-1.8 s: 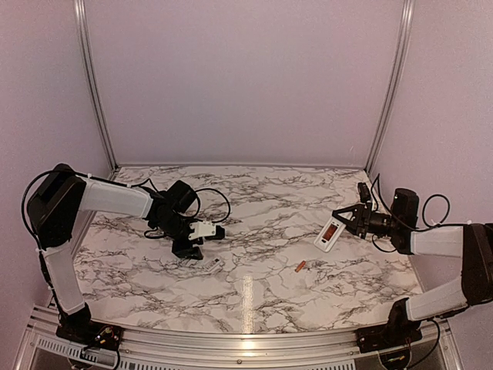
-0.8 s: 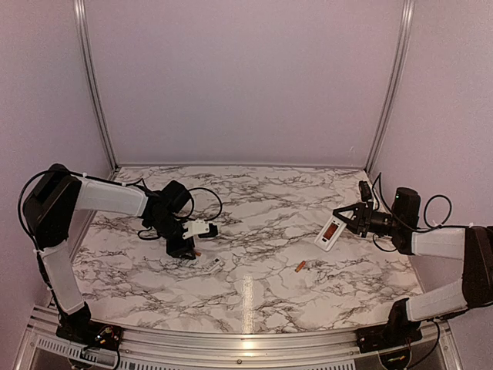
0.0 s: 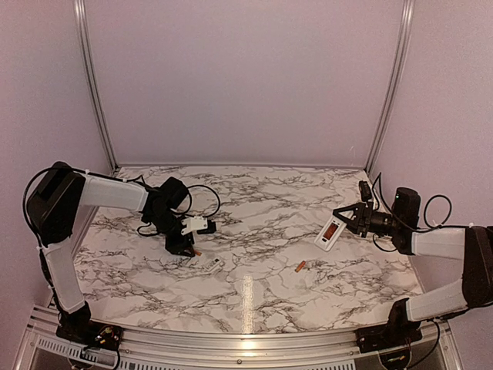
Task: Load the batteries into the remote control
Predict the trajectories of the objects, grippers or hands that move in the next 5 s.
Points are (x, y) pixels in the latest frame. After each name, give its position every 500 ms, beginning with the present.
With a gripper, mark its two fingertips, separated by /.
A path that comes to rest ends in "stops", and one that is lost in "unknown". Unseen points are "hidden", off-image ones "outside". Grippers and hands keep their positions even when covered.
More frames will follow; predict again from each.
white remote control: (333, 230) (333, 230) (319, 237) (293, 250) (272, 262) (260, 267) (251, 270) stops
orange battery: (196, 252) (201, 255) (213, 236) (225, 232) (246, 251) (248, 263) (248, 272) (246, 272) hidden (242, 274) (242, 274)
robot's left gripper: (192, 244)/(193, 256) (200, 255)/(200, 258) (213, 235)/(214, 237) (222, 236)/(225, 237) (245, 252)/(249, 253) (247, 268)/(250, 269) (243, 277)/(246, 277) (241, 276)/(244, 277) (239, 273)/(247, 274) (237, 268)/(248, 271) (229, 256)/(241, 259)
robot's right gripper: (334, 212)/(334, 215) (334, 212)/(334, 215) (318, 219)/(318, 222) (289, 232)/(290, 235) (268, 245)/(269, 248) (252, 251)/(254, 254) (246, 254)/(248, 257) stops

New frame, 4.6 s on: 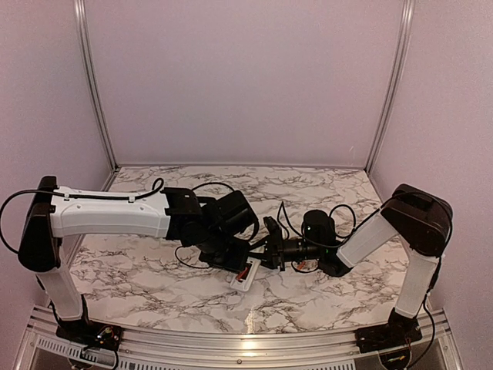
white remote control: (247, 270) (247, 270) (250, 274) (253, 278) stops
orange battery: (242, 274) (243, 274) (246, 277) (249, 283) (250, 283) (250, 283) (250, 284) hidden hidden hidden (251, 287)
robot's left gripper: (233, 265)/(244, 268) (226, 261)/(239, 264) (207, 235)/(219, 251) (212, 219)/(226, 261) (238, 261)/(239, 296) (248, 289)/(245, 302) (251, 293)/(249, 301) (250, 293)/(248, 299) (250, 291)/(249, 295) (249, 291)/(249, 294) (242, 280)/(242, 288)
robot's right gripper: (244, 252)/(245, 256) (244, 253)/(245, 257) (245, 256)/(246, 260) (246, 261)/(247, 264) (246, 262)/(247, 265) stops

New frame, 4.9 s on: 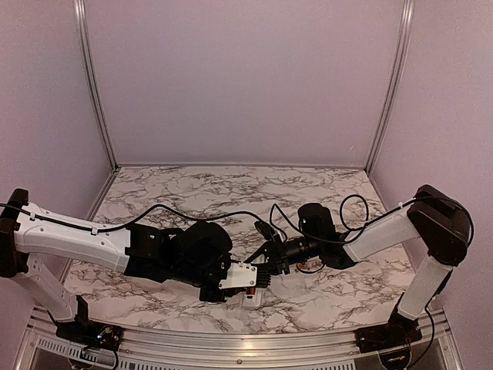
white remote control: (253, 281) (253, 279) (252, 275) (251, 272) (251, 269) (252, 266) (253, 265) (264, 259) (298, 245) (332, 234) (336, 235)
orange battery: (251, 288) (252, 284) (251, 280) (250, 276) (250, 274) (249, 272) (249, 270) (260, 263) (294, 247) (327, 237) (332, 237)
robot's left gripper: (244, 282)/(243, 290) (229, 248)/(243, 284) (227, 256)/(250, 270) (235, 265)/(251, 270) (241, 270)/(253, 272) (244, 268)/(252, 269) (238, 264)/(253, 268) (212, 228)/(235, 239) (243, 236)/(260, 249) (280, 252)/(293, 264) (292, 256)/(304, 267)
robot's right gripper: (244, 266)/(246, 268) (245, 263)/(246, 266) (244, 255)/(245, 257) (243, 252)/(244, 254) (243, 251)/(244, 253) (244, 248)/(245, 251) (245, 247)/(246, 249) (255, 241)/(256, 243) (299, 223)/(300, 225) (333, 217)/(334, 219) (337, 217)/(337, 219)

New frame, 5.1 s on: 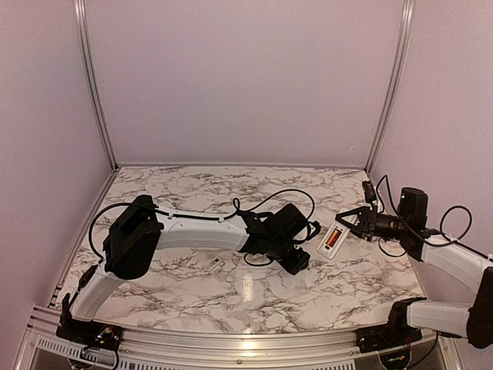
white remote control: (337, 235) (337, 234) (329, 236) (321, 237) (318, 238) (316, 239) (291, 242) (277, 243) (274, 241) stops
orange battery: (332, 237) (334, 237) (325, 240) (317, 242) (314, 244) (312, 245) (287, 246) (273, 247) hidden hidden hidden
orange battery: hidden hidden hidden hidden hidden hidden hidden (261, 236) (271, 237) stops
robot's left gripper: (294, 257)/(306, 267) (292, 265)/(294, 268) (243, 278)/(245, 280) (227, 285)/(230, 288) (229, 283)/(233, 286) (230, 280)/(233, 283) (236, 225)/(239, 227) (261, 240)/(264, 242) (272, 238)/(275, 240) (269, 240)/(272, 241) (268, 241)/(275, 245)
robot's right gripper: (337, 217)/(337, 219) (338, 216)/(338, 217) (330, 218)/(330, 219) (317, 220)/(317, 220) (315, 222)/(315, 223) (314, 223)/(315, 224) (286, 226)/(287, 227) (269, 227)/(270, 229) (268, 224)/(269, 226) stops

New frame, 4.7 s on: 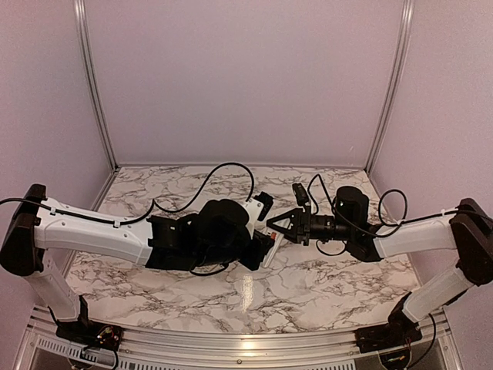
white remote control: (273, 240) (272, 240) (272, 240) (270, 237) (268, 232) (271, 232) (269, 240) (263, 241) (266, 239) (279, 233) (292, 227)
orange battery: hidden hidden hidden hidden (262, 236) (266, 236) (266, 244) hidden hidden hidden (295, 227)
orange battery: (271, 238) (270, 239) (270, 240) hidden (266, 237) (268, 237) (265, 246) (253, 251) (246, 254) hidden hidden
robot's left gripper: (269, 241)/(272, 242) (268, 241)/(276, 245) (265, 237)/(278, 244) (242, 223)/(263, 233) (238, 249)/(249, 256) (237, 248)/(250, 253) (240, 261)/(252, 265) (238, 263)/(252, 268) (235, 260)/(248, 264) (237, 238)/(252, 239) (240, 248)/(256, 247)
robot's right gripper: (267, 223)/(268, 226) (267, 222)/(268, 225) (269, 223)/(269, 226) (268, 225)/(268, 228) (264, 214)/(266, 216) (267, 211)/(271, 211) (260, 227)/(264, 225) (253, 229)/(258, 226) (257, 230)/(262, 226) (281, 208)/(286, 207) (290, 206)/(294, 205)

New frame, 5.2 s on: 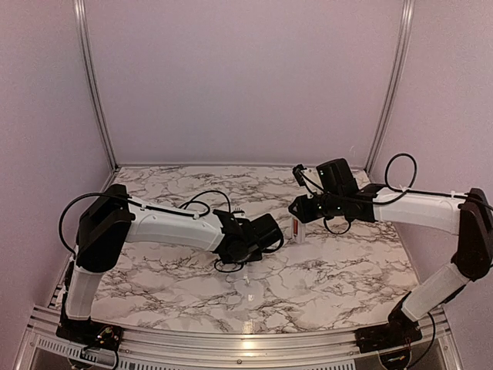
white remote control: (299, 224) (299, 220) (299, 220) (298, 221) (295, 221) (294, 221) (295, 222) (297, 224) (292, 231) (278, 234) (266, 231)
orange battery: (295, 227) (295, 223) (296, 224) (294, 224) (291, 226) (290, 227) (292, 228) (293, 229) (288, 235) (272, 238) (261, 234)
orange battery: hidden hidden hidden hidden hidden hidden hidden hidden (236, 221) (247, 220) (258, 222)
robot's left gripper: (234, 252)/(250, 250) (233, 250)/(251, 248) (235, 255)/(250, 253) (242, 254)/(243, 254) (234, 270)/(236, 271) (231, 283)/(238, 287) (231, 282)/(240, 288) (237, 281)/(242, 285) (226, 271)/(229, 273) (246, 215)/(249, 216) (260, 221)/(263, 222)
robot's right gripper: (290, 209)/(295, 207) (291, 204)/(296, 203) (292, 205)/(296, 204) (290, 206)/(294, 205) (286, 208)/(290, 206) (286, 208)/(289, 207) (286, 209)/(290, 208) (287, 210)/(290, 208) (288, 215)/(291, 214) (273, 213)/(274, 214) (261, 211)/(262, 213)

